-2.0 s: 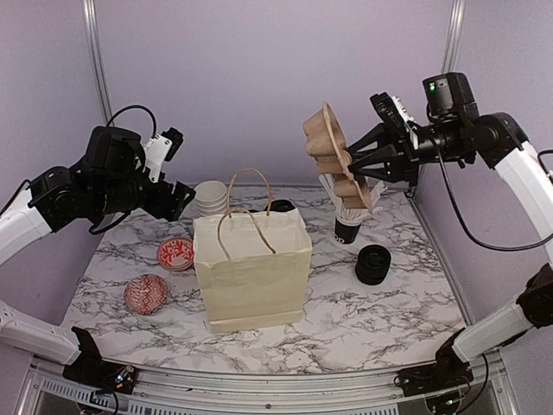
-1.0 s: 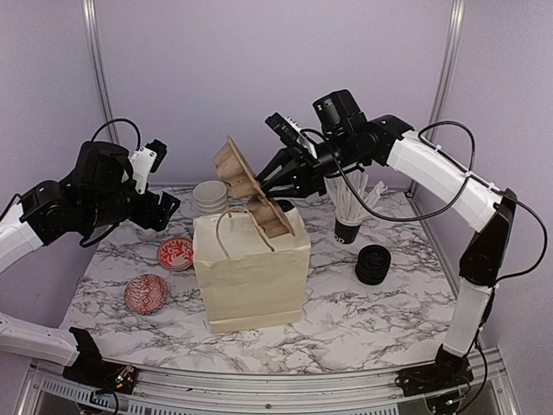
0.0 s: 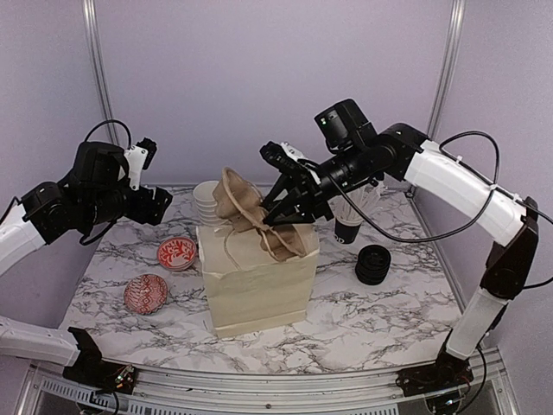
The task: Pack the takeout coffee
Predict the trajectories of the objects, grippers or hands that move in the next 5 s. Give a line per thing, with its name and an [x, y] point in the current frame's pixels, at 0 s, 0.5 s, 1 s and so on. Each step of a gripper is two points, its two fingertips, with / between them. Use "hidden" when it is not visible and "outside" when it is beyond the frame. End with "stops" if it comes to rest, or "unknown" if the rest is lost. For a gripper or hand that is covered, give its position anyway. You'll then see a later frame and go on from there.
cream paper bag: [258, 278] [258, 276] [257, 274] [257, 274] [256, 276] [255, 281] [261, 283] [272, 285] [278, 287] stops
brown cardboard cup carrier: [257, 215] [267, 214] [261, 204] [266, 192] [263, 201] [257, 224] [259, 244] [271, 250] [279, 251] hidden hidden
robot's left gripper: [138, 186]/[170, 198] [142, 187]/[173, 199] [167, 189]/[187, 201] [216, 211]/[224, 232] [236, 226]/[236, 228] [240, 239]/[240, 240] [241, 230]/[245, 249] [155, 152]/[166, 176] [187, 170]/[207, 194] [182, 176]/[201, 195] [181, 181]/[200, 200]
robot's right gripper: [265, 223]/[261, 213] [279, 225]/[271, 214] [274, 206]/[267, 196] [276, 195]/[270, 187] [274, 201]/[269, 193] [262, 227]/[259, 219] [266, 249]/[264, 238] [275, 269]/[272, 257] [289, 258]/[285, 244] [293, 278]/[288, 264] [289, 281]/[285, 268]

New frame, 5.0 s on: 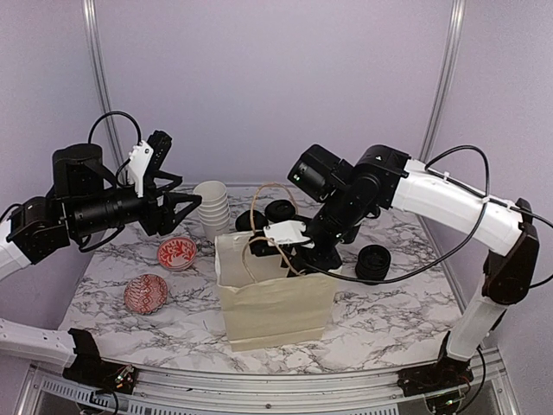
cream paper bag: [276, 288] [278, 287] [279, 287] [275, 334] [283, 348] [280, 283] [272, 279] [232, 295] [208, 304] stops
robot's left gripper: [181, 181]/[200, 200] [226, 191]/[240, 214] [269, 199]/[269, 200] [280, 283]/[280, 283] [290, 298]/[290, 298] [278, 220]/[278, 220] [251, 203]/[251, 203] [226, 189]/[244, 211] [187, 194]/[205, 217] [175, 196]/[192, 218] [178, 199]/[194, 220]
robot's right gripper: [289, 281]/[285, 268] [310, 237]/[298, 210] [365, 187]/[362, 168] [370, 183]/[371, 169] [368, 184]/[369, 170] [365, 190]/[368, 176] [343, 228]/[343, 214] [310, 283]/[306, 270] [277, 279]/[273, 268] [274, 203]/[283, 177] [277, 216]/[290, 194]

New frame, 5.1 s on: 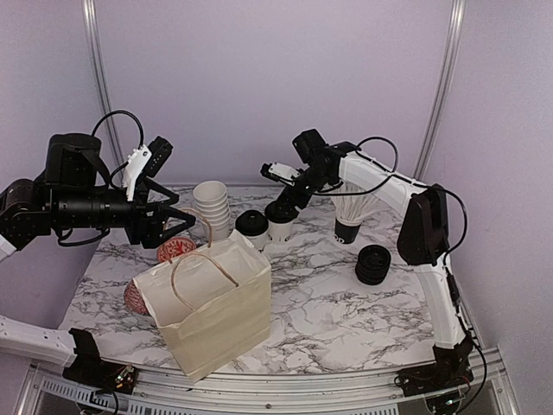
cream paper bag: [208, 304] [208, 304] [208, 304] [217, 301] [225, 297] [235, 292] [244, 292] [248, 292] stops
white coffee cup with black lid: [280, 221] [280, 221] [287, 227] [303, 253] [319, 278] [334, 297] [344, 303] [350, 302] [351, 297] [330, 254] [303, 209]
robot's left gripper: [178, 199]/[194, 221] [179, 204]/[195, 226] [173, 209]/[190, 228] [176, 236]/[189, 250] [208, 253]/[209, 253] [245, 244]/[245, 244] [258, 241]/[258, 241] [258, 241]/[258, 241] [255, 236]/[259, 245] [240, 210]/[247, 227] [207, 185]/[217, 204]
robot's right gripper: [277, 215]/[291, 194] [275, 217]/[287, 200] [281, 219]/[291, 205] [305, 229]/[311, 211] [327, 282]/[324, 260] [337, 293]/[330, 269] [350, 306]/[341, 279] [360, 308]/[349, 279] [360, 301]/[350, 276] [349, 219]/[341, 188] [346, 182]/[332, 144]

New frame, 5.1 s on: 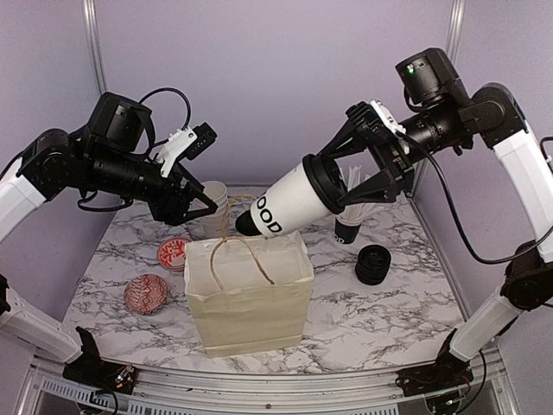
cream paper bag: [249, 293] [248, 292] [247, 291] [247, 284] [260, 272] [272, 279] [272, 280] [271, 281] [259, 280] [254, 275] [259, 270]
white coffee cup with black lid: [296, 196] [272, 242] [262, 243] hidden hidden hidden hidden hidden hidden hidden hidden
robot's left gripper: [202, 190]/[215, 209] [179, 184]/[199, 198] [182, 203]/[201, 216] [185, 209]/[204, 219] [196, 220]/[211, 231] [208, 184]/[225, 193] [255, 176]/[257, 194] [295, 207]/[294, 212] [268, 196]/[268, 196] [261, 198]/[261, 198] [252, 187]/[252, 187]
robot's right gripper: [337, 201]/[319, 162] [287, 253]/[270, 220] [280, 247]/[266, 215] [273, 269]/[258, 238] [277, 272]/[262, 242] [282, 297]/[263, 264] [286, 295]/[267, 263] [287, 298]/[268, 266] [295, 292]/[278, 260] [299, 278]/[284, 246] [297, 271]/[283, 239]

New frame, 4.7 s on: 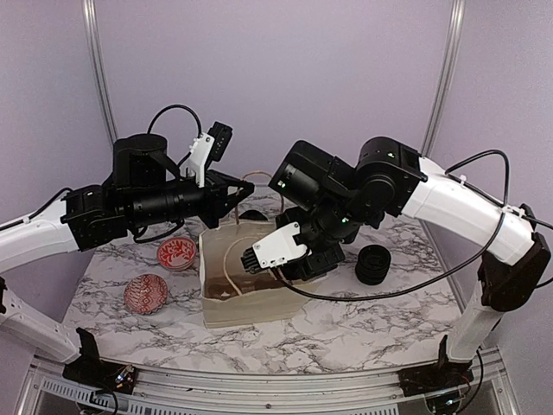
cream paper bag: [258, 273] [259, 267] [268, 285] [275, 298] [275, 296] [276, 297] [278, 298] [279, 299] [279, 296] [278, 305] [278, 309]
brown cardboard cup carrier: [251, 292] [255, 282] [268, 283] [278, 288] [277, 286] [274, 287] [274, 289] [273, 292] [274, 296] [275, 320] [276, 329]
white coffee cup with black lid: hidden hidden hidden [306, 283] [297, 277] [292, 279] [290, 281] [288, 284] [288, 288] hidden hidden
robot's left gripper: [253, 188]/[253, 188] [253, 194]/[256, 196] [227, 168]/[243, 184] [233, 215]/[248, 224] [241, 248]/[255, 258] [243, 258]/[256, 268] [244, 262]/[257, 271] [246, 263]/[258, 272] [249, 267]/[261, 276] [266, 287]/[276, 297] [263, 282]/[272, 294]
robot's right gripper: [298, 271]/[284, 238] [298, 280]/[285, 248] [320, 296]/[305, 265] [320, 306]/[305, 276] [303, 298]/[292, 266] [302, 300]/[291, 271] [298, 300]/[288, 271] [295, 303]/[285, 275] [294, 303]/[283, 275] [300, 319]/[286, 293] [301, 325]/[286, 300]

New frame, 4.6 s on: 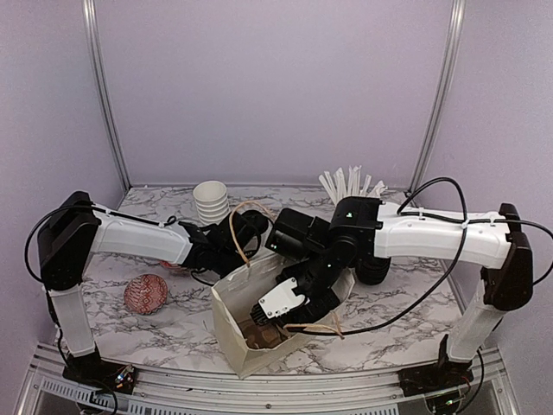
cream paper bag: [278, 309] [278, 310] [277, 310] [288, 299] [300, 285] [305, 286] stops
white coffee cup with black lid: hidden hidden hidden [305, 307] hidden hidden [319, 297] stops
robot's left gripper: [270, 293]/[279, 302] [253, 270]/[263, 281] [236, 251]/[247, 262] [221, 222]/[234, 236] [216, 212]/[230, 222] [236, 195]/[253, 206] [242, 206]/[260, 218] [244, 215]/[261, 228] [244, 208]/[265, 227] stops
robot's right gripper: [302, 324]/[286, 298] [301, 325]/[287, 300] [301, 325]/[283, 293] [303, 300]/[286, 261] [315, 276]/[304, 236] [319, 258]/[300, 213] [324, 259]/[304, 213] [324, 261]/[304, 215] [325, 263]/[305, 218] [326, 267]/[305, 223] [326, 268]/[305, 224]

